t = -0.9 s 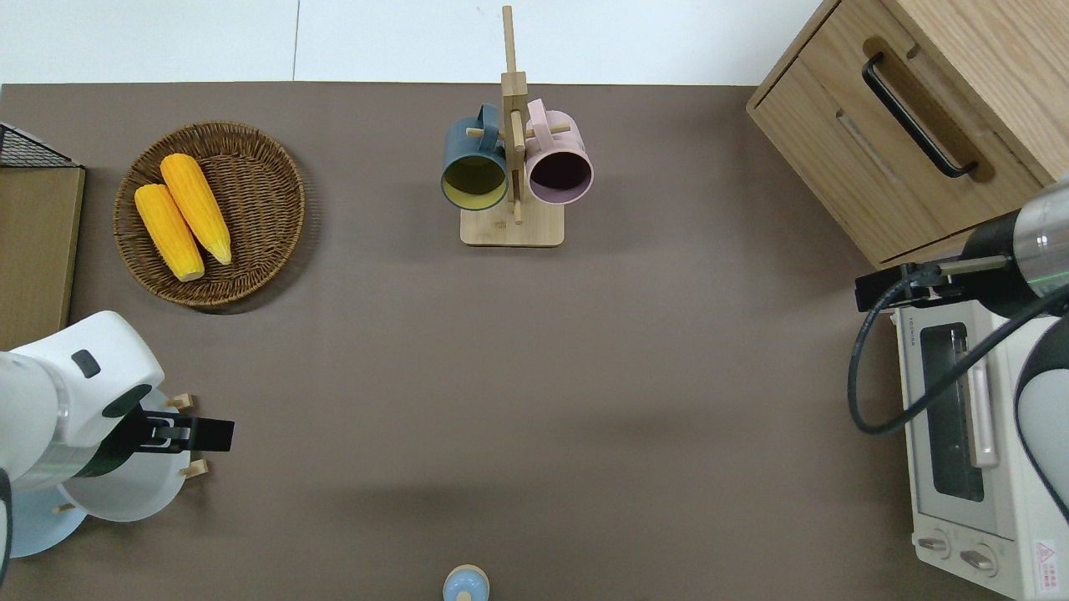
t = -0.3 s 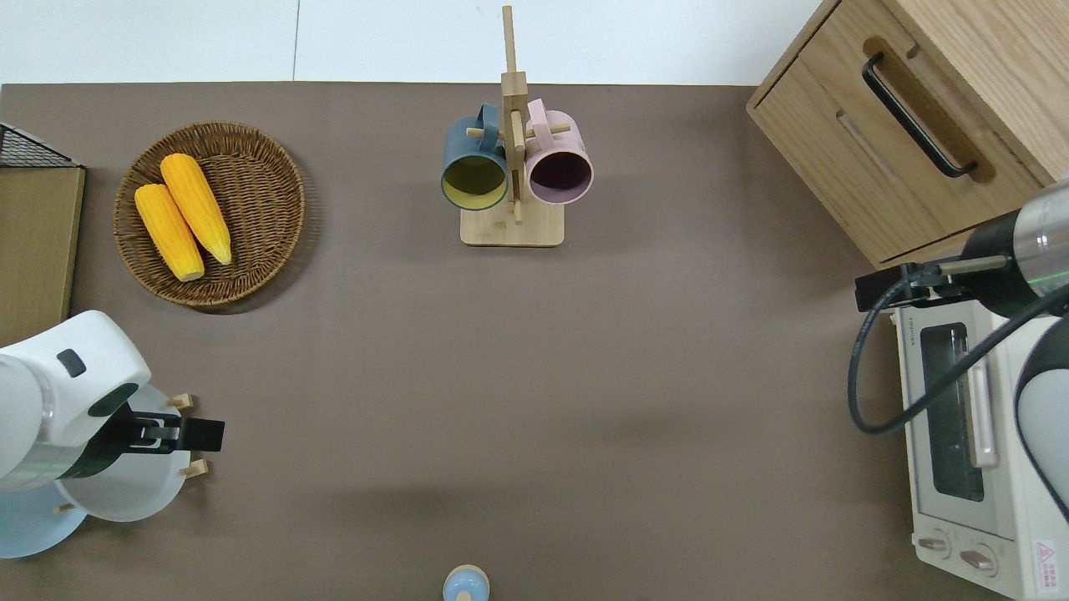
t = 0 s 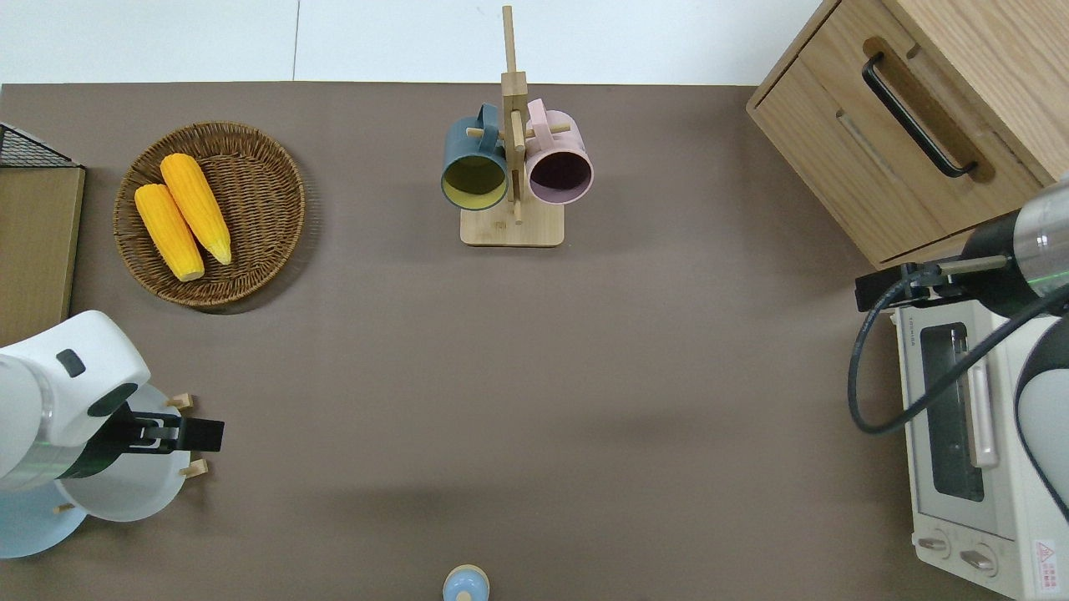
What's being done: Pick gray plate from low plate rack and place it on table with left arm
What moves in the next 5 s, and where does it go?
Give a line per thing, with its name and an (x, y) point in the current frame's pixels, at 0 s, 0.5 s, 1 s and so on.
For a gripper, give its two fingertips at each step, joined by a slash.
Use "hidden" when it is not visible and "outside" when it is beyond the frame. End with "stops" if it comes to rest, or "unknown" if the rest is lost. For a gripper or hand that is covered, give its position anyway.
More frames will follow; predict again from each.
gray plate: (120, 449) (120, 449) (120, 449) (120, 449) (120, 449) (120, 449) (121, 449) (121, 449) (117, 448) (94, 447) (77, 460)
robot's left gripper: (214, 438)/(128, 436) (148, 442)/(60, 438) (67, 456)/outside (80, 450)/outside (118, 444)/(42, 445) (117, 438)/(42, 441) (107, 437)/(65, 439) (92, 436)/(84, 436) (92, 434)/(85, 435) (60, 430)/(52, 430) (35, 444)/(26, 445)

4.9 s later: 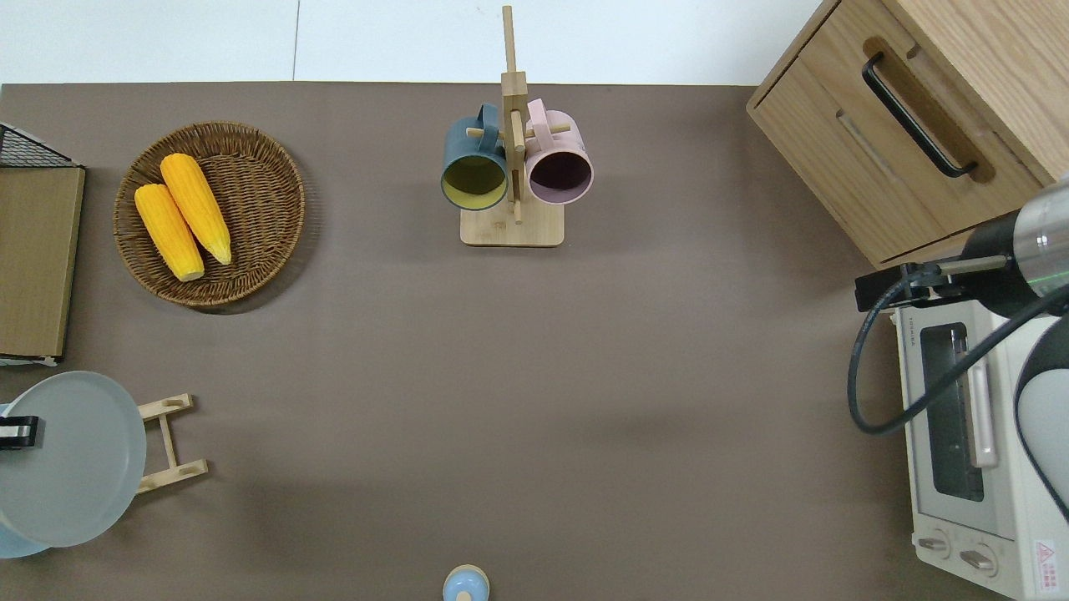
gray plate: (69, 459) (130, 469) (208, 470) (277, 461) (309, 455) (321, 456) (326, 456) (332, 454) (341, 452) stops
robot's left gripper: (35, 442)/(27, 442) (88, 453)/(79, 454) (196, 453)/(189, 455) (253, 441)/(247, 443) (287, 441)/(282, 442) (301, 444)/(297, 445) (297, 440)/(293, 441) (307, 434)/(287, 436) (313, 427)/(267, 433) (296, 416)/(244, 421) (259, 409)/(193, 415)

